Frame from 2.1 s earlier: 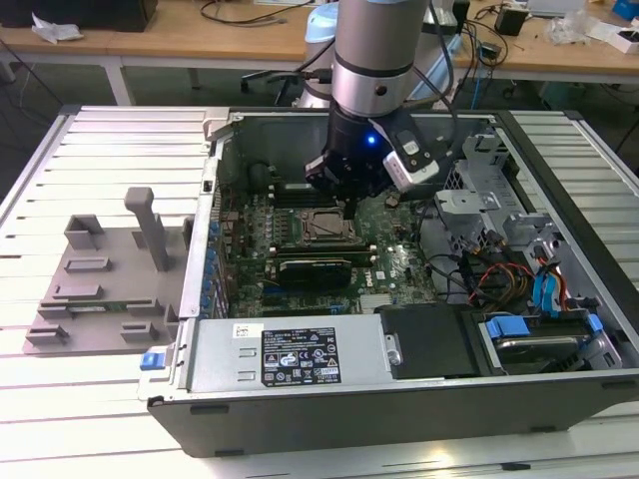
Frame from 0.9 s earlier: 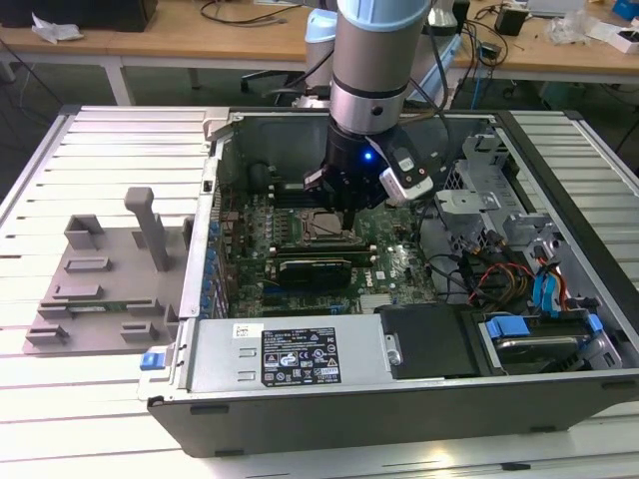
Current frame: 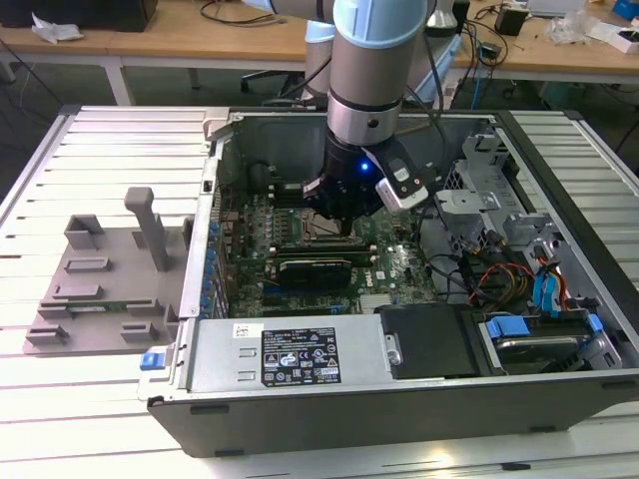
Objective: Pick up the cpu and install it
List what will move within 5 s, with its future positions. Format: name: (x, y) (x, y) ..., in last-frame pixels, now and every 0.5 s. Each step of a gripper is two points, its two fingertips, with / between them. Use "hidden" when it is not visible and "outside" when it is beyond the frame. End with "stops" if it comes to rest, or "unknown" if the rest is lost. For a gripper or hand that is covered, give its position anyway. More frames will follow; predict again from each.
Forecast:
gripper: (344, 233)/(343, 233) (341, 238)/(340, 238) (333, 242)/(333, 242) (322, 245)/(322, 245) (307, 245)/(307, 246) (303, 242)/(302, 242) (302, 242)/(302, 242) (303, 241)/(302, 241) (303, 241)/(303, 241) stops

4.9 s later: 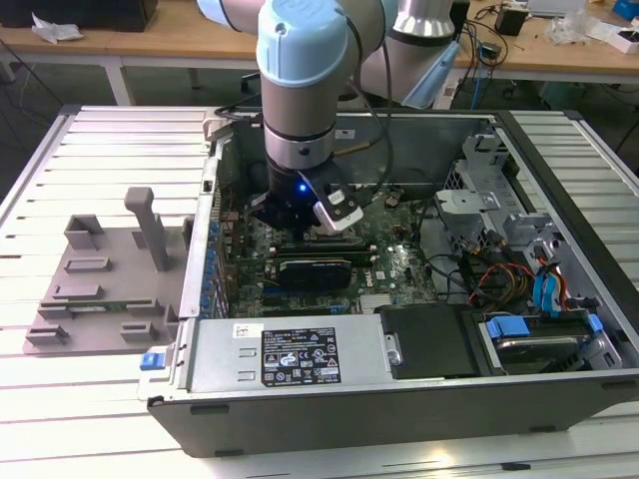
gripper: (298, 241)/(297, 241) (298, 229)/(298, 229) (299, 219)/(298, 219) (310, 218)/(309, 218) (321, 218)/(321, 218) (320, 228)/(319, 228) (309, 235)/(309, 235) (303, 239)/(302, 239) stops

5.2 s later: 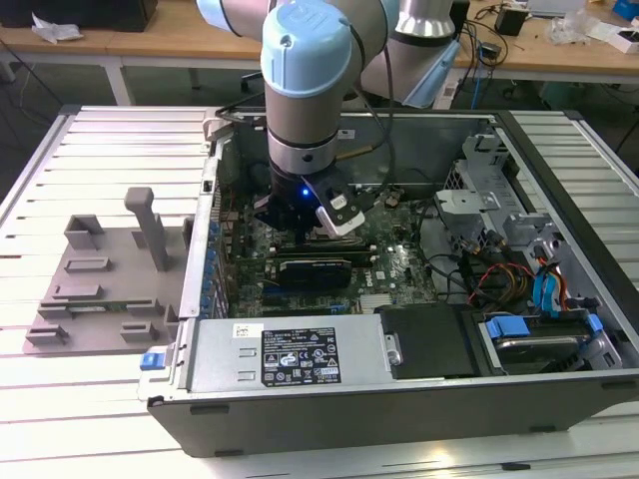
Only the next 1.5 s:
gripper: (300, 241)/(299, 241) (305, 234)/(304, 234) (319, 235)/(318, 235) (326, 231)/(326, 231)

